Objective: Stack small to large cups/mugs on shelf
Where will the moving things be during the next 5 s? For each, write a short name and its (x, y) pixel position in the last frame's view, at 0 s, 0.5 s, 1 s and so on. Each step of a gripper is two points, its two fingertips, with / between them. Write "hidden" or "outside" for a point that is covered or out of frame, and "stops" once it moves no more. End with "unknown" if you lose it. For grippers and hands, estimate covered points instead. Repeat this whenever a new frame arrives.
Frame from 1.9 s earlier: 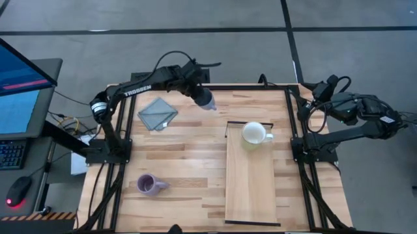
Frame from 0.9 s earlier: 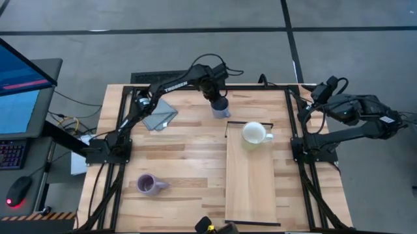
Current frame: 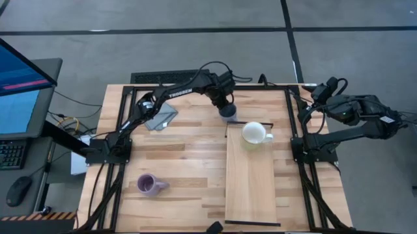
small blue cup: (228, 113) (230, 114) (231, 115) (233, 117) (235, 119) stops
robot's left gripper: (225, 106)/(225, 106) (228, 108)/(228, 108) (228, 111)/(228, 111) (231, 112)/(231, 113) (232, 113)/(233, 115) (233, 114)/(235, 116) (234, 114)/(236, 117) (233, 113)/(236, 118) (235, 113)/(238, 118) (232, 108)/(236, 113) (232, 108)/(236, 113)

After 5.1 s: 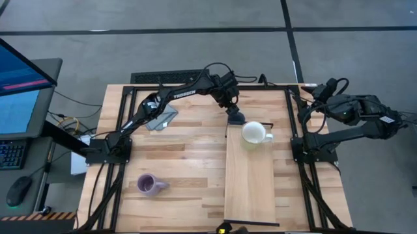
robot's left gripper: (232, 108)/(235, 113) (231, 108)/(235, 113) (231, 109)/(235, 114) (231, 109)/(235, 114) (233, 111)/(236, 115) (233, 111)/(236, 116) (236, 103)/(238, 109) (231, 89)/(232, 96) (217, 66)/(217, 74) (209, 58)/(210, 66) (192, 50)/(194, 59)

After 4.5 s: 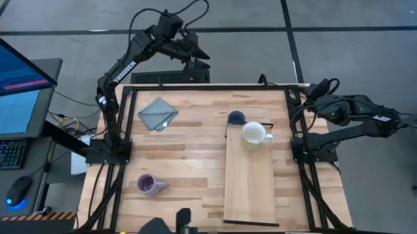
robot's left gripper: (209, 58)/(210, 66) (192, 50)/(194, 59) (174, 68)/(178, 76) (172, 95)/(173, 104) (175, 119)/(174, 128) (174, 125)/(173, 132) (168, 140)/(168, 146) (169, 160)/(169, 166) (153, 167)/(156, 173) (138, 169)/(145, 174) (137, 175)/(146, 178)
robot's right gripper: (286, 95)/(294, 87) (288, 91)/(298, 83) (288, 89)/(298, 82) (287, 86)/(297, 79) stops

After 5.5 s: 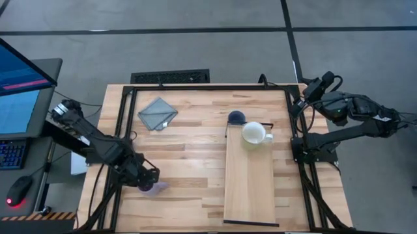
purple mug: (150, 185) (150, 185) (150, 185) (150, 185) (153, 185) (158, 182) (177, 166) (195, 151) (212, 151) (225, 156) (231, 157)
robot's left gripper: (138, 186)/(148, 186) (136, 187)/(146, 187) (137, 183)/(144, 183) (136, 184)/(143, 183) (142, 185)/(146, 185) (147, 181)/(148, 181) (164, 169)/(165, 169) (182, 144)/(183, 144) (200, 146)/(201, 146) (215, 153)/(216, 154) (226, 154)/(227, 154)

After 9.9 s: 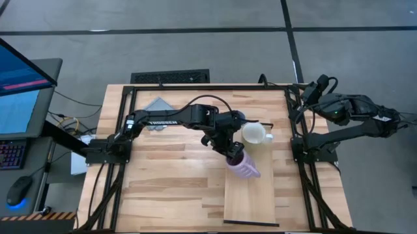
robot's left gripper: (231, 157)/(232, 158) (229, 156)/(231, 157) (230, 157)/(231, 158) (232, 158)/(235, 160) (232, 160)/(236, 162) (232, 163)/(235, 165) (238, 164)/(241, 165) (234, 166)/(238, 167) stops

